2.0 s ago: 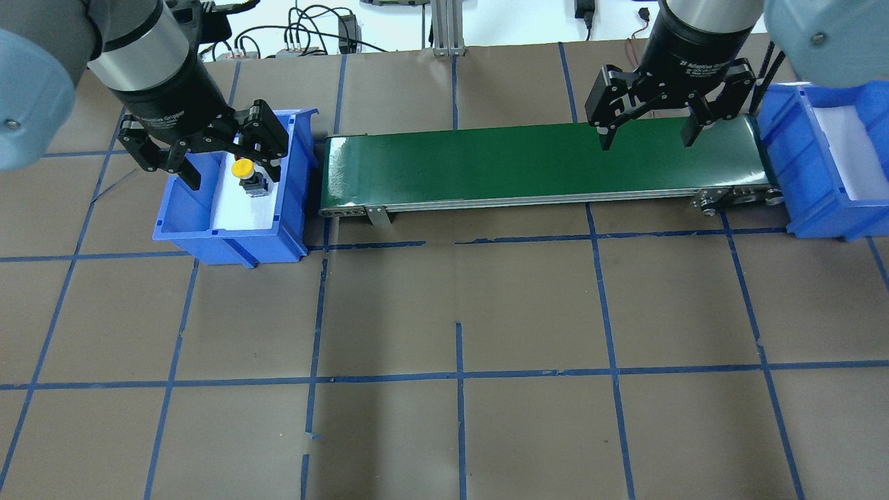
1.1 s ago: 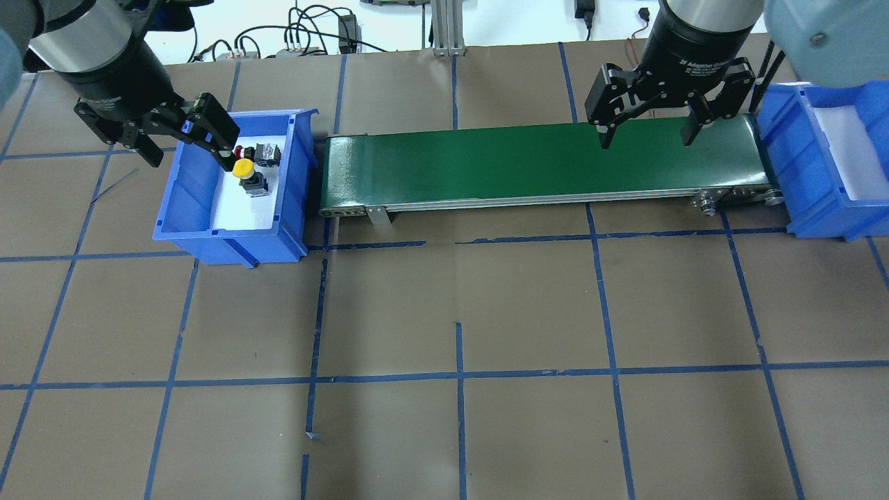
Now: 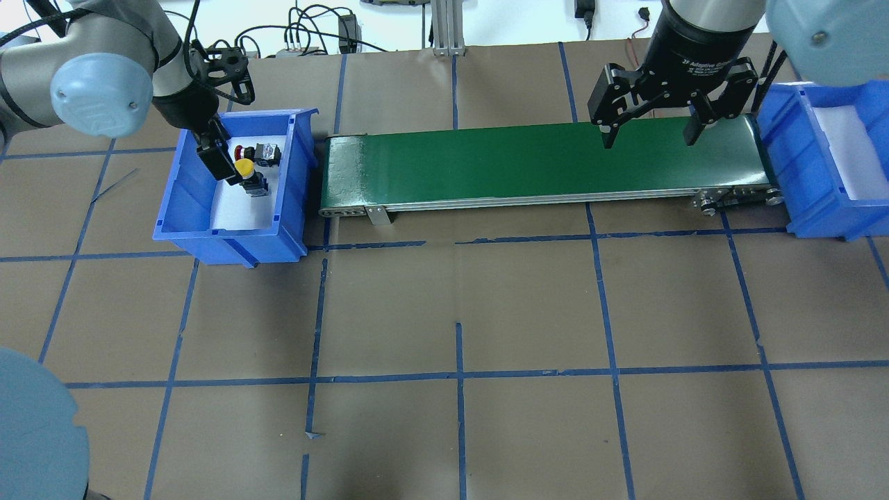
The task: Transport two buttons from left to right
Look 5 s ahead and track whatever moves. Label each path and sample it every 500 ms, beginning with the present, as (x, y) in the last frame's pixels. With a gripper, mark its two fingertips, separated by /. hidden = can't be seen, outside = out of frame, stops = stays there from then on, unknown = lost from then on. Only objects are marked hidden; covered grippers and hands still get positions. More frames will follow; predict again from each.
yellow push button: (250, 176) (250, 176) (250, 176) (255, 171) (266, 153) (278, 136) (323, 139) (361, 151) (367, 153) (374, 154) (381, 153)
robot's left gripper: (224, 141)/(236, 180) (238, 145)/(234, 185) (244, 152)/(238, 190) (247, 158)/(242, 189) (242, 144)/(239, 162) (252, 111)/(250, 133) (328, 129)/(326, 150) (360, 137)/(358, 156) (360, 140)/(358, 161) (318, 112)/(316, 156) (223, 113)/(220, 154)
robot's right gripper: (609, 143)/(684, 141) (609, 143)/(684, 141) (609, 144)/(683, 141) (607, 143)/(682, 141) (608, 144)/(683, 142) (609, 142)/(683, 140) (615, 139)/(690, 137) (633, 137)/(709, 138) stops

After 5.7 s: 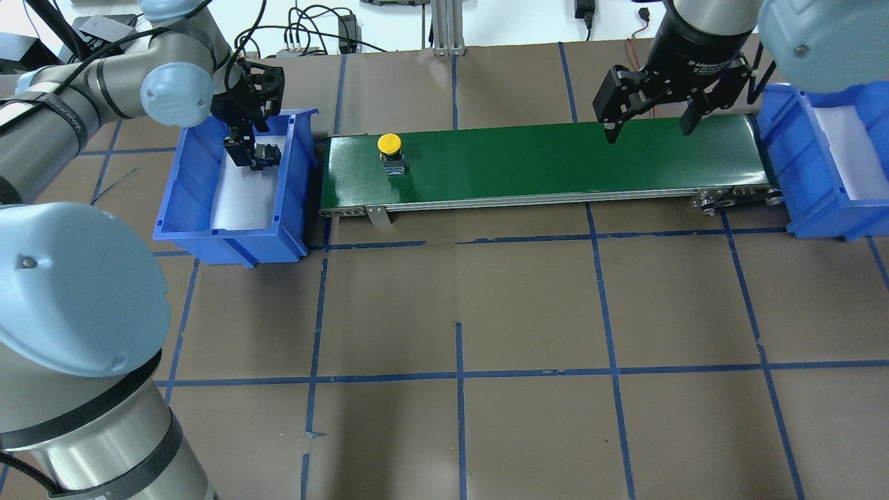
yellow push button: (392, 153) (399, 153) (406, 153) (415, 153) (421, 152) (428, 151) (436, 151) (443, 150) (450, 150) (458, 150) (465, 150)
red push button: (257, 154) (256, 154) (254, 152) (242, 129) (258, 126) (300, 136) (328, 144) (342, 155) (346, 161) (350, 162) (354, 164)
robot's left gripper: (264, 133)/(258, 168) (268, 140)/(262, 174) (267, 148)/(265, 165) (248, 118)/(246, 136) (282, 118)/(280, 138) (312, 129)/(311, 147) (341, 135)/(341, 153) (352, 150)/(352, 166) (355, 152)/(354, 169) (356, 154)/(356, 172) (345, 129)/(344, 169)
robot's right gripper: (611, 138)/(679, 131) (595, 145)/(660, 130) (590, 153)/(646, 129) (579, 159)/(617, 124) (565, 159)/(587, 117) (565, 159)/(584, 117) (566, 161)/(583, 119) (567, 160)/(585, 118) (565, 156)/(583, 113) (558, 159)/(574, 116) (550, 164)/(558, 119)

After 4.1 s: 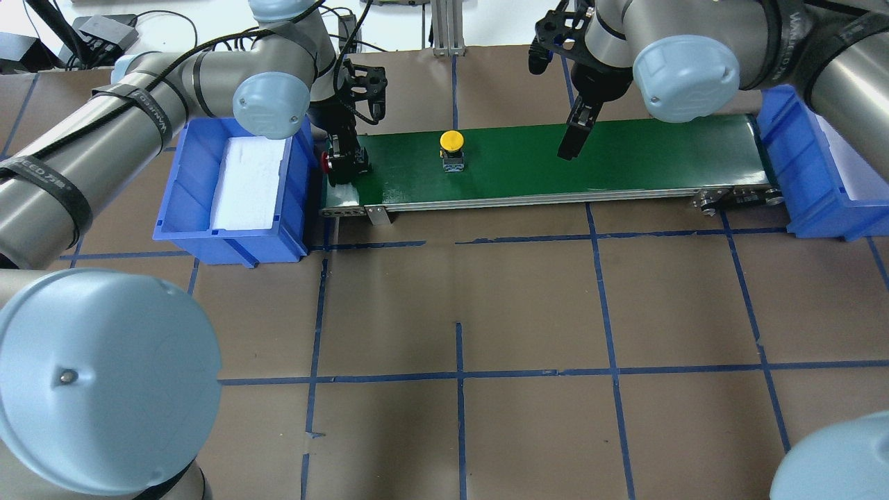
yellow push button: (451, 150) (459, 150) (466, 150) (474, 149) (481, 149) (488, 149) (495, 149) (502, 147) (510, 147) (517, 147) (525, 146)
red push button: (346, 161) (350, 163) (355, 164) (361, 164) (369, 163) (376, 162) (382, 162) (389, 162) (396, 161) (403, 161) (410, 161)
robot's left gripper: (355, 153)/(355, 169) (356, 154)/(356, 172) (339, 126)/(339, 167) (270, 150)/(303, 190) (213, 175)/(278, 187) (199, 177)/(268, 182) stops
robot's right gripper: (565, 156)/(583, 113) (556, 161)/(571, 117) (549, 164)/(557, 119) (544, 163)/(552, 118) (518, 167)/(524, 123) (505, 171)/(510, 128) (516, 166)/(522, 123) (577, 154)/(590, 110) (609, 140)/(648, 101) (603, 136)/(663, 118) (601, 142)/(661, 126)

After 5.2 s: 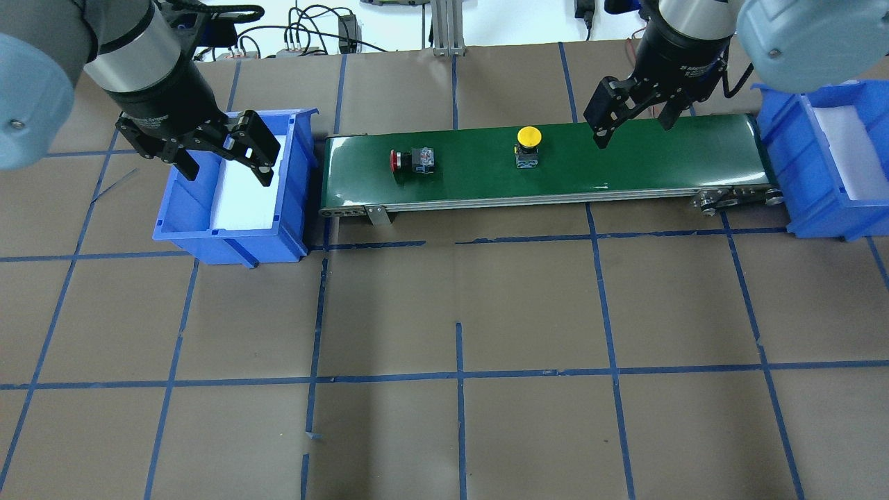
yellow push button: (528, 146) (534, 146) (542, 146) (550, 146) (557, 145) (564, 144) (572, 144) (579, 144) (586, 143) (594, 143) (601, 143)
red push button: (413, 161) (419, 161) (427, 160) (433, 160) (441, 160) (448, 159) (456, 158) (463, 158) (469, 157) (476, 157) (484, 157)
robot's right gripper: (601, 143)/(661, 127) (602, 145)/(658, 123) (611, 146)/(659, 117) (621, 147)/(665, 114) (622, 145)/(666, 112) (622, 148)/(665, 115) (622, 145)/(665, 112) (620, 142)/(662, 108) (626, 136)/(656, 94) (639, 146)/(654, 101) (653, 159)/(656, 116)

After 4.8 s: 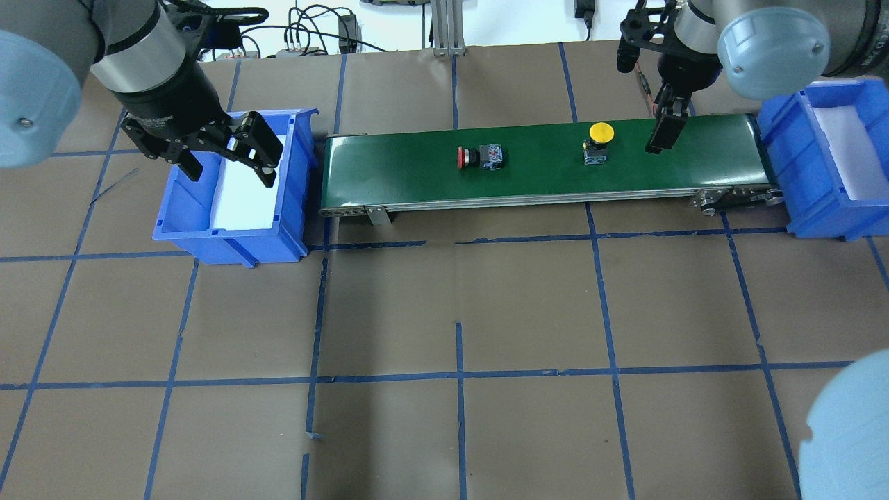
yellow push button: (597, 143) (605, 142) (613, 142) (621, 141) (653, 125) (689, 111) (750, 121) (811, 131) (864, 141) stops
red push button: (481, 157) (488, 156) (495, 156) (503, 156) (510, 155) (518, 154) (525, 154) (532, 153) (540, 153) (547, 153) (554, 153)
robot's right gripper: (652, 151)/(661, 107) (645, 165)/(644, 123) (632, 160)/(633, 120) (627, 164)/(628, 126) (627, 159)/(628, 140) (696, 120)/(698, 104) (858, 113)/(864, 98) (879, 135)/(885, 120) (860, 154)/(865, 140) (876, 129)/outside (771, 108)/(770, 68)

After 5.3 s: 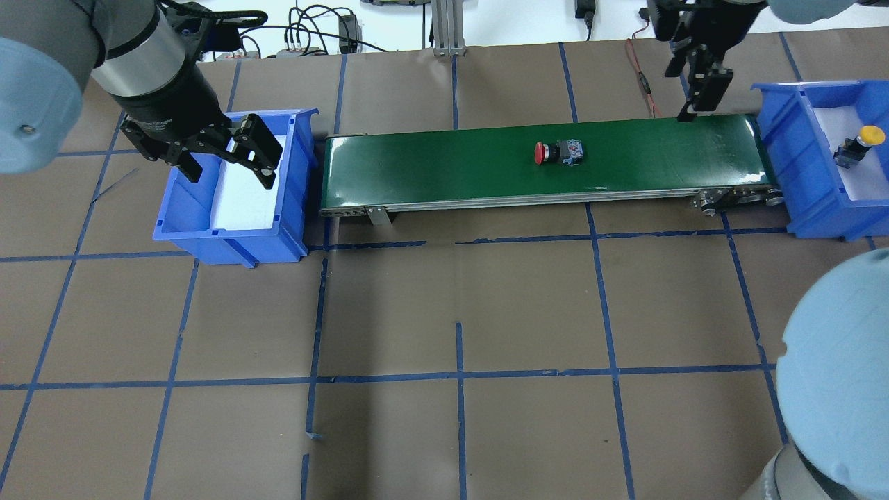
red push button: (558, 153) (567, 152) (574, 151) (582, 151) (590, 151) (622, 138) (731, 86) (841, 93) (869, 137) (857, 158) hidden
robot's right gripper: (688, 119)/(677, 77) (613, 146)/(597, 104) (604, 168)/(589, 127) (606, 175)/(599, 136) (605, 176)/(601, 142) (626, 152)/(625, 134) (740, 103)/(743, 84) (870, 109)/(875, 90) (882, 164)/(888, 148) (864, 181)/(872, 164) outside

